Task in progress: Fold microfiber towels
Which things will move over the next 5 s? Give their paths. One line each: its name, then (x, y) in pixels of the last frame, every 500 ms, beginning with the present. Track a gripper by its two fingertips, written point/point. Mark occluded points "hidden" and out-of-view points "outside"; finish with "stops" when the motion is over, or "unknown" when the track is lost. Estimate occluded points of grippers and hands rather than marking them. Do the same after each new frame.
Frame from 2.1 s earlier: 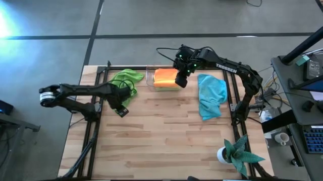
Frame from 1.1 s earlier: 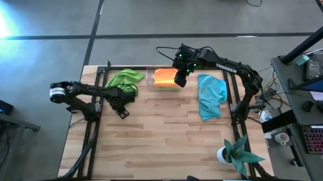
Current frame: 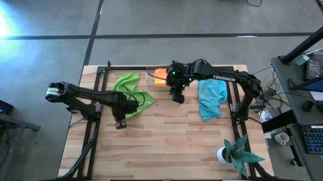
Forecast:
green microfiber towel: (130, 97) (130, 105) (131, 107) (131, 108) (131, 109) (132, 110) (132, 111) stops
robot's left gripper: (121, 119)/(121, 119) (121, 130)/(121, 130) (121, 133)/(121, 134) (121, 134)/(121, 134) (123, 132)/(123, 132) (122, 132)/(122, 132) (125, 131)/(125, 131) (126, 129)/(126, 129) (125, 126)/(125, 126) (126, 123)/(126, 123) (126, 123)/(126, 123)
robot's right gripper: (170, 95)/(170, 93) (169, 110)/(169, 106) (164, 120)/(163, 115) (160, 123)/(159, 119) (158, 127)/(156, 122) (157, 130)/(155, 125) (152, 130)/(150, 125) (153, 131)/(151, 126) (153, 128)/(152, 124) (153, 129)/(153, 127) (158, 126)/(158, 126)

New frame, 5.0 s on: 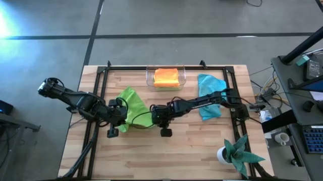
green microfiber towel: (134, 111) (142, 112) (147, 110) (150, 96) (151, 93) (152, 97) (154, 92) (156, 104) (156, 120) (157, 130) (159, 130)
robot's left gripper: (126, 123)/(126, 123) (127, 124)/(127, 124) (132, 109)/(132, 109) (131, 83)/(131, 83) (130, 74)/(130, 74) (130, 88)/(130, 88) (132, 74)/(132, 74) (133, 82)/(133, 82) (134, 126)/(134, 126) (134, 130)/(134, 130) (140, 126)/(140, 126)
robot's right gripper: (158, 126)/(158, 126) (163, 117)/(163, 117) (168, 101)/(168, 101) (172, 77)/(172, 77) (173, 73)/(173, 73) (174, 80)/(174, 80) (178, 73)/(178, 73) (177, 84)/(177, 84) (178, 131)/(178, 131) (181, 130)/(181, 130) (179, 127)/(179, 127)

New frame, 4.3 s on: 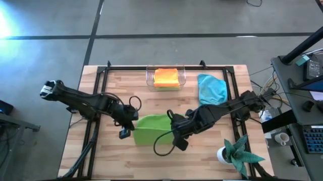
green microfiber towel: (157, 130) (158, 130) (159, 130) (160, 130) (160, 129) (160, 129) (160, 129) (160, 128) (160, 127) (161, 122) (162, 119)
robot's left gripper: (135, 129)/(135, 129) (139, 129)/(139, 129) (141, 123)/(141, 123) (142, 117)/(142, 117) (143, 114)/(143, 116) (133, 113)/(134, 117) (145, 121)/(145, 125) (143, 123)/(144, 127) (141, 123)/(142, 127) (141, 122)/(141, 126) (147, 117)/(148, 121)
robot's right gripper: (179, 132)/(179, 132) (177, 132)/(177, 132) (181, 122)/(181, 122) (179, 118)/(179, 118) (178, 118)/(179, 115) (181, 117)/(183, 114) (180, 126)/(182, 123) (178, 129)/(179, 126) (177, 121)/(178, 120) (177, 110)/(177, 110) (174, 119)/(174, 118)

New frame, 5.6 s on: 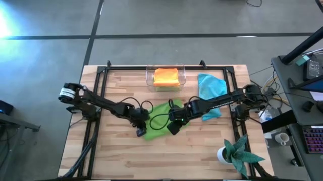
green microfiber towel: (163, 119) (164, 122) (165, 124) (167, 121) (168, 119) (169, 118) (170, 121) (175, 130) (178, 135) stops
robot's left gripper: (145, 126)/(146, 130) (152, 133)/(152, 137) (148, 124)/(148, 128) (143, 120)/(143, 124) (141, 121)/(141, 125) (140, 121)/(141, 125) (140, 121)/(141, 125) (140, 120)/(141, 125) (140, 120)/(141, 124) (140, 120)/(141, 124) (145, 118)/(146, 122)
robot's right gripper: (175, 125)/(175, 124) (175, 126)/(175, 125) (176, 128)/(177, 128) (182, 126)/(183, 125) (182, 116)/(183, 115) (170, 131)/(170, 130) (172, 142)/(173, 141) (186, 154)/(186, 154) (189, 157)/(189, 156) (192, 144)/(192, 143) (197, 127)/(197, 126)

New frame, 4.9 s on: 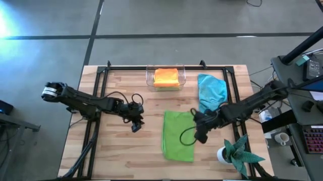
green microfiber towel: (178, 136) (178, 136) (178, 136) (178, 136) (178, 136) (178, 136) (178, 136) (178, 132) (178, 126) (177, 121) (176, 128)
robot's left gripper: (143, 119)/(144, 123) (154, 111)/(156, 114) (159, 110)/(162, 113) (163, 112)/(166, 114) (162, 114)/(166, 115) (164, 115)/(168, 117) (167, 114)/(168, 116) (168, 114)/(168, 114) (169, 106)/(169, 106) (165, 103)/(165, 104) (163, 115)/(163, 115)
robot's right gripper: (197, 130)/(197, 129) (198, 120)/(199, 119) (195, 116)/(197, 113) (192, 116)/(194, 114) (191, 117)/(194, 115) (191, 116)/(193, 114) (189, 116)/(191, 115) (189, 116)/(189, 116) (190, 107)/(190, 107) (188, 105)/(189, 105) (189, 123)/(189, 123)

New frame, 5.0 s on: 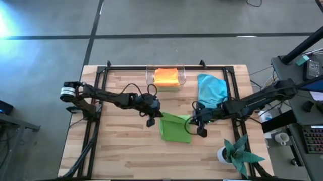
green microfiber towel: (176, 128) (176, 129) (176, 122) (177, 119) (175, 124) (175, 125) stops
robot's left gripper: (163, 115)/(163, 115) (164, 116)/(164, 116) (165, 106)/(165, 106) (164, 102)/(164, 102) (161, 113)/(161, 113) (161, 121)/(161, 121) (161, 120)/(160, 123) (161, 119)/(160, 124) (161, 119)/(160, 124) (161, 121)/(161, 126) (159, 111)/(159, 115)
robot's right gripper: (189, 123)/(189, 123) (190, 130)/(190, 130) (190, 110)/(190, 109) (189, 105)/(189, 105) (186, 121)/(186, 121) (185, 132)/(185, 132) (185, 132)/(186, 132) (185, 136)/(185, 133) (185, 138)/(185, 135) (188, 137)/(189, 134) (196, 122)/(197, 119)

